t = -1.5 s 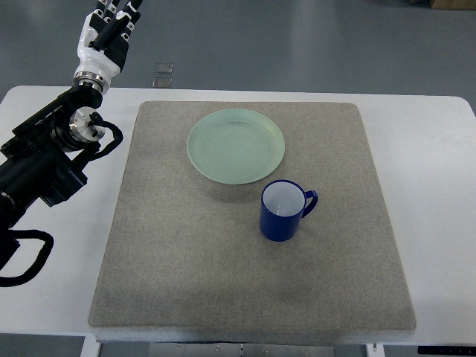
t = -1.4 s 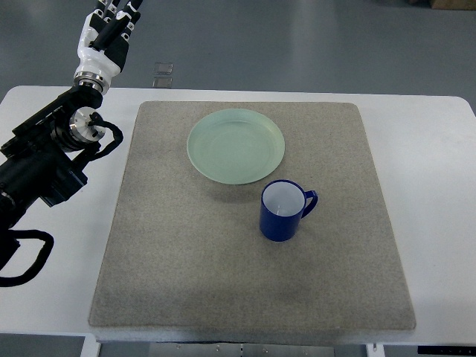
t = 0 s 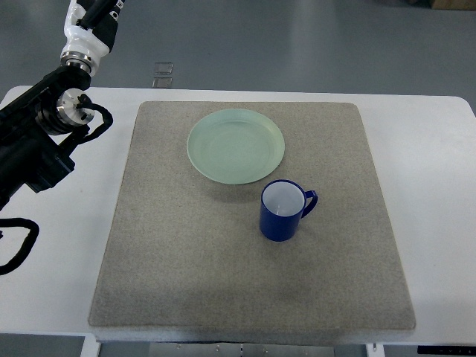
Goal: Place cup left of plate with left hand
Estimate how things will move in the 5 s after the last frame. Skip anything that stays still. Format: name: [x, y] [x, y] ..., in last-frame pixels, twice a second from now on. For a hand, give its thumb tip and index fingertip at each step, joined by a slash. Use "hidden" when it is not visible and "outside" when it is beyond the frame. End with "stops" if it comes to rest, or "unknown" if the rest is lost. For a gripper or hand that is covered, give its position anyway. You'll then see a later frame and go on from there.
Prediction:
black and white robot hand: [112, 0]/[91, 0] [170, 7]/[151, 0] [229, 14]/[211, 0] [236, 96]/[242, 55] [241, 159]/[263, 102] [246, 193]/[271, 137] [249, 207]/[276, 151] [257, 213]/[283, 158] [265, 223]/[291, 168] [272, 226]/[298, 173] [279, 228]/[304, 175]

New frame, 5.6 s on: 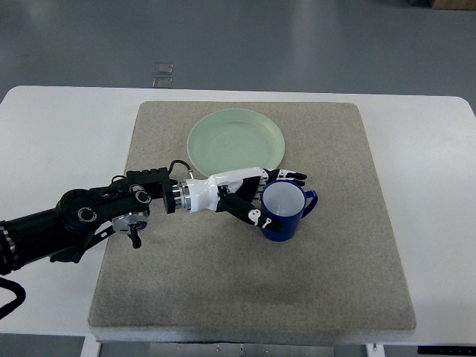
blue mug with white interior: [285, 210] [285, 210] [286, 205] [286, 186] [267, 132] [207, 78] [161, 78] [157, 97] [159, 116] [162, 122] [164, 129]
black and white robot hand: [283, 228]/[306, 176] [286, 228]/[309, 187] [288, 222]/[302, 189] [290, 203]/[302, 169] [275, 147]/[279, 111] [219, 90]/[213, 54] [175, 87]/[164, 54] [171, 104]/[160, 74] [173, 123]/[163, 93] [175, 129]/[165, 98] [178, 134]/[167, 92]

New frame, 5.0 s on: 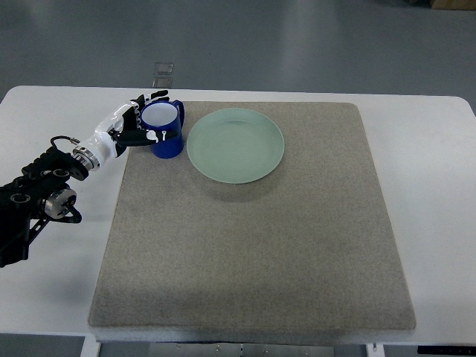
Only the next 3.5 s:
black and white robot hand: [178, 134]/[167, 92] [175, 130]/[163, 83] [165, 94]/[152, 42] [132, 35]/[110, 0] [99, 7]/[79, 0] [98, 8]/[88, 0] [103, 8]/[94, 0] [105, 10]/[97, 0]

